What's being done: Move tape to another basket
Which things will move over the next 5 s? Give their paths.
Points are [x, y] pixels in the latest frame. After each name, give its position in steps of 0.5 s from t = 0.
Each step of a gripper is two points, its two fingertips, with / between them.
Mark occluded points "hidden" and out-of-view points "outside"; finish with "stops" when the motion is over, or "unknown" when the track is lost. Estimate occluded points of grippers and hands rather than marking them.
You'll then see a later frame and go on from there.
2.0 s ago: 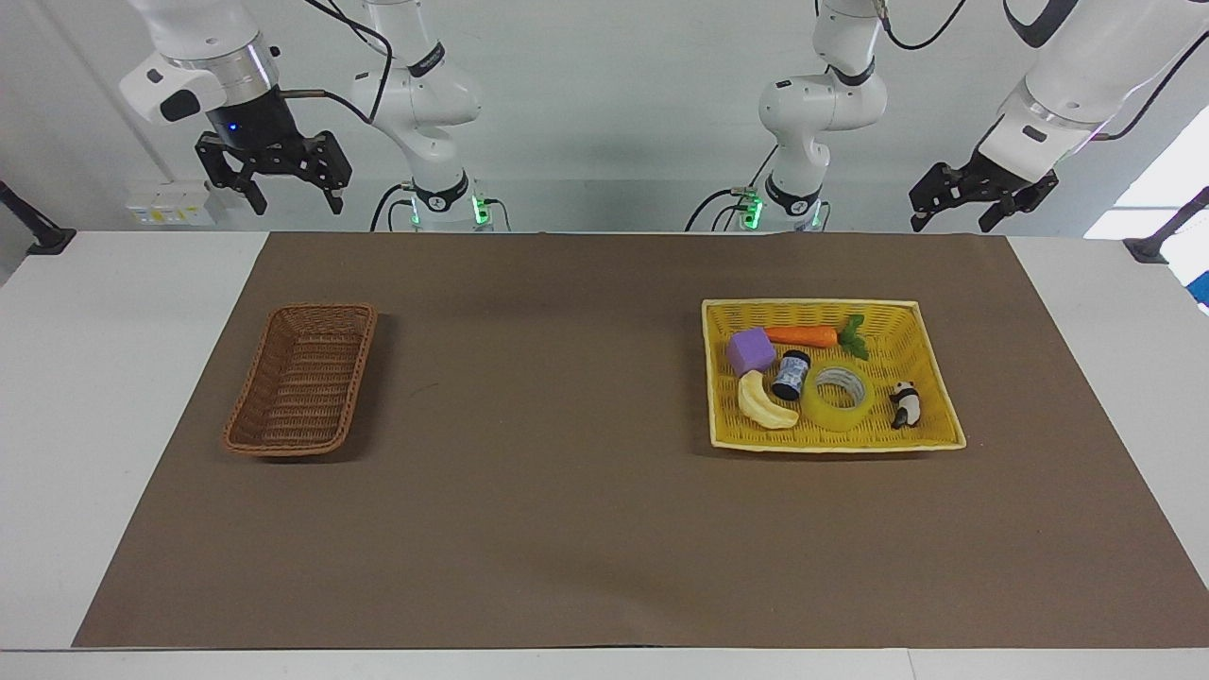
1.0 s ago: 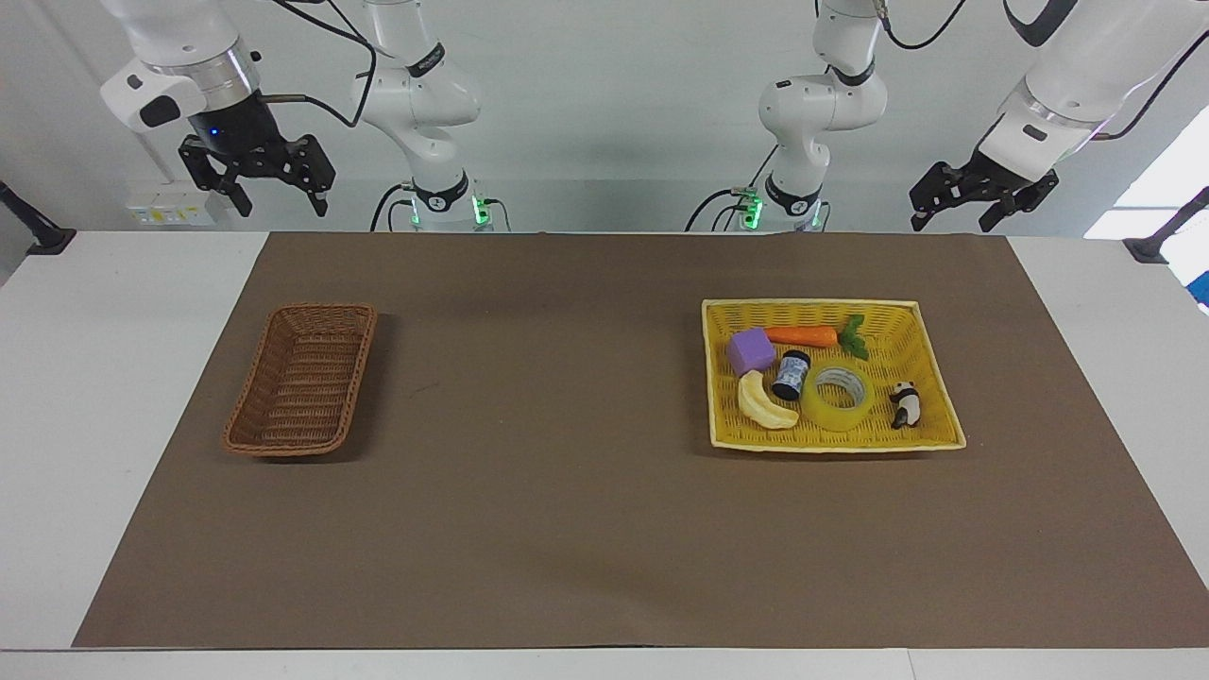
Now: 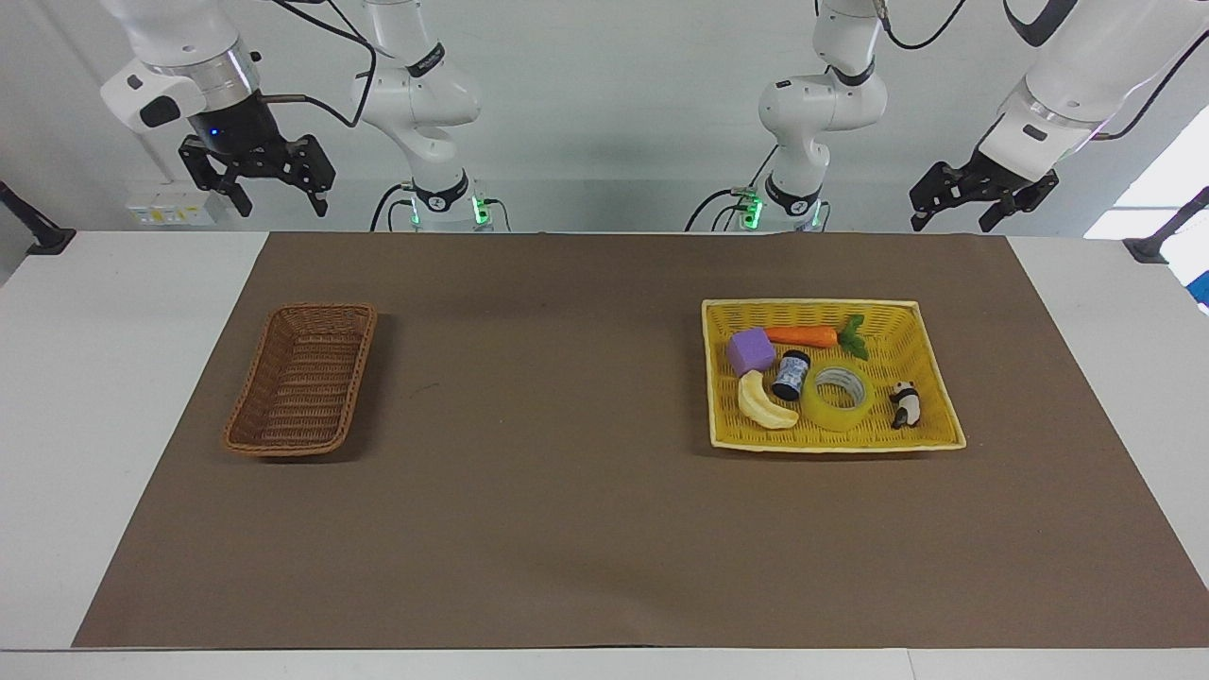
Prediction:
robot's left gripper: [921, 224]/[984, 223] [921, 225]/[984, 224] [921, 225]/[984, 224] [921, 225]/[984, 224] [921, 225]/[984, 224] [921, 225]/[984, 224] [919, 229]/[981, 228] [915, 235]/[977, 234] [898, 295]/[955, 293] [874, 345]/[926, 343] [849, 380]/[888, 380]

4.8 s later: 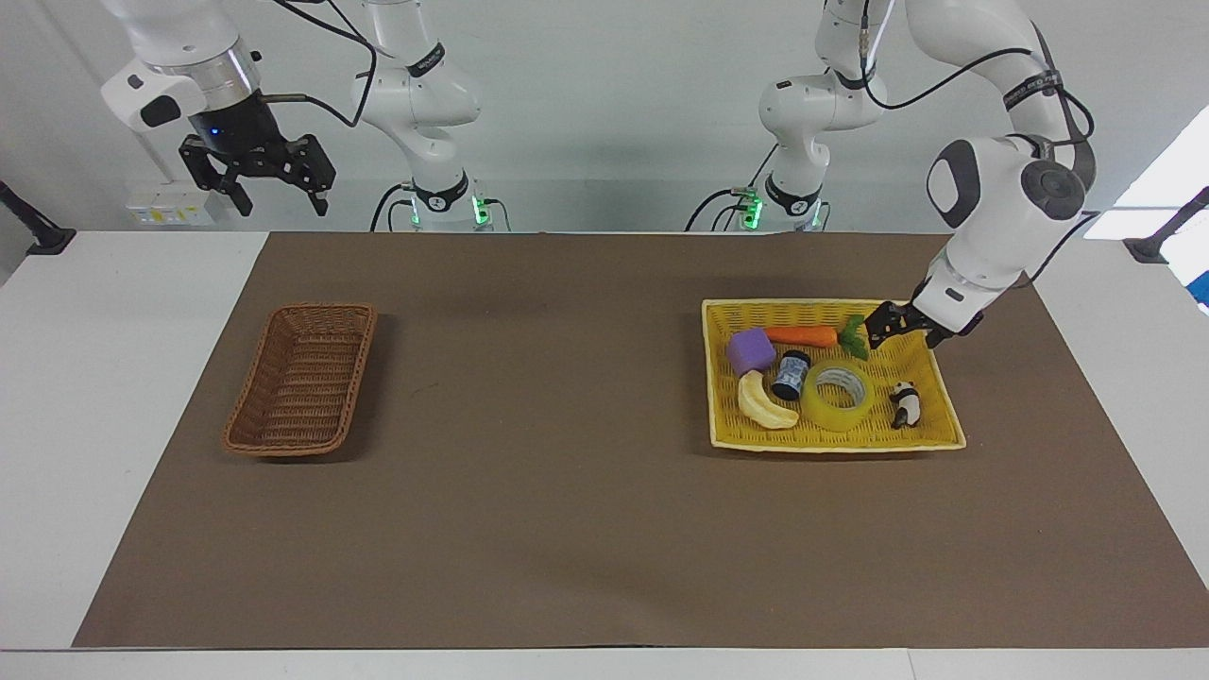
yellow tape roll: [839, 397] [839, 397] [829, 384] [829, 382] [781, 350] [744, 325] [695, 310] [641, 297] [624, 295] [616, 291] [559, 311]
robot's left gripper: [853, 372]/[897, 372] [841, 386]/[868, 385] [845, 384]/[856, 384] [874, 365]/[885, 365] [846, 344]/[857, 344] [734, 326]/[745, 325] [688, 310]/[699, 309] [649, 301]/[660, 301] [639, 300]/[650, 300] [635, 296]/[669, 294] [689, 310]/[728, 303]
robot's right gripper: [250, 210]/[320, 210] [252, 210]/[323, 210] [274, 203]/[345, 201] [341, 226]/[406, 216] [455, 268]/[513, 251] [540, 296]/[593, 279] [566, 292]/[616, 275] [578, 296]/[626, 279] [590, 298]/[616, 287] [595, 299]/[604, 295] [559, 319]/[560, 319]

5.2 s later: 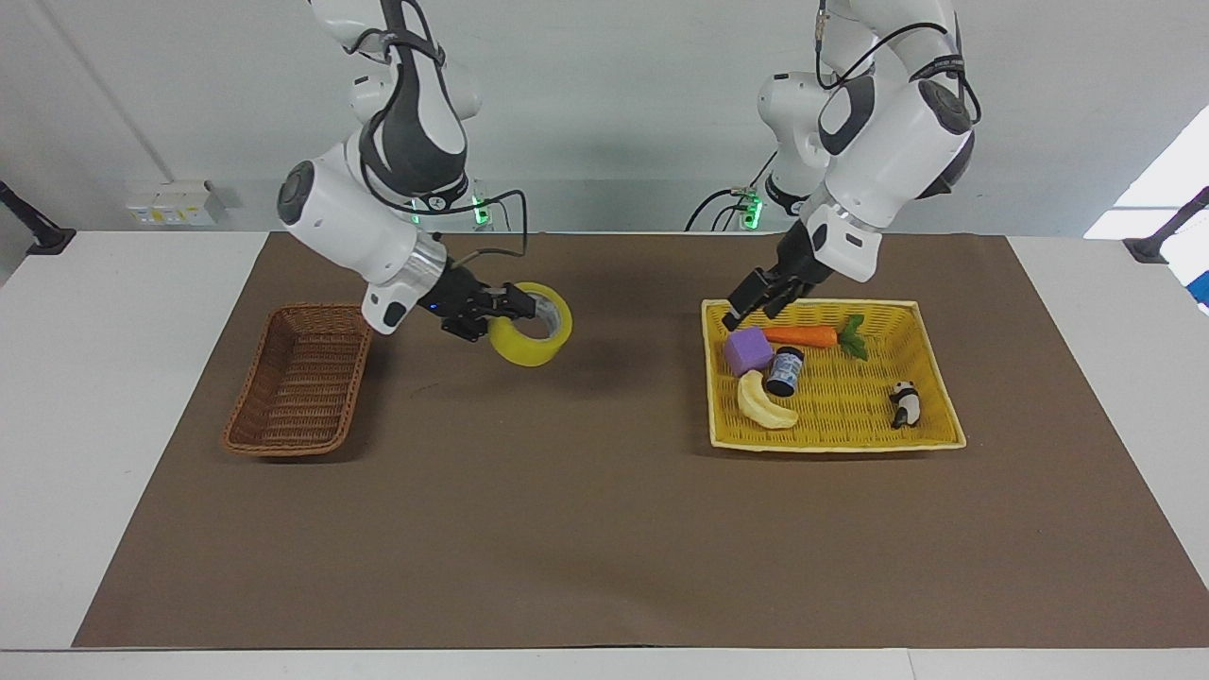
yellow tape roll: [529, 323] [410, 335] [336, 344] [315, 355] [314, 360] [307, 370] [299, 380] stops
robot's left gripper: [730, 325]/[766, 314] [844, 335]/[892, 329] [904, 287]/[967, 287] [910, 273]/[975, 274] stops
robot's right gripper: [515, 334]/[516, 333] [385, 349]/[386, 348] [307, 358]/[308, 357] [305, 367]/[306, 367] [305, 370]/[311, 368] [282, 375]/[317, 360] [256, 385]/[301, 361] [256, 353]/[316, 337] [283, 272]/[349, 272] [321, 211]/[386, 217] [302, 193]/[369, 197]

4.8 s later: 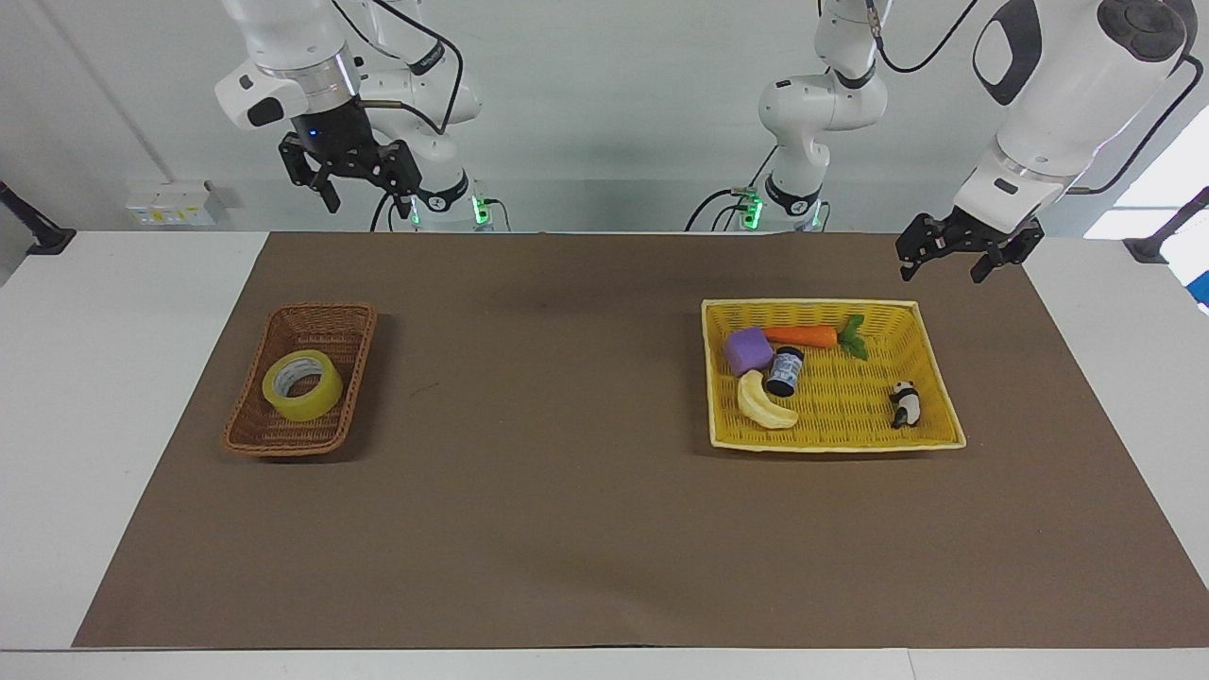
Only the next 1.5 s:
robot's right gripper: [339, 202]/[405, 207] [288, 190]/[354, 195] [295, 186]/[361, 191] [286, 190]/[354, 191]

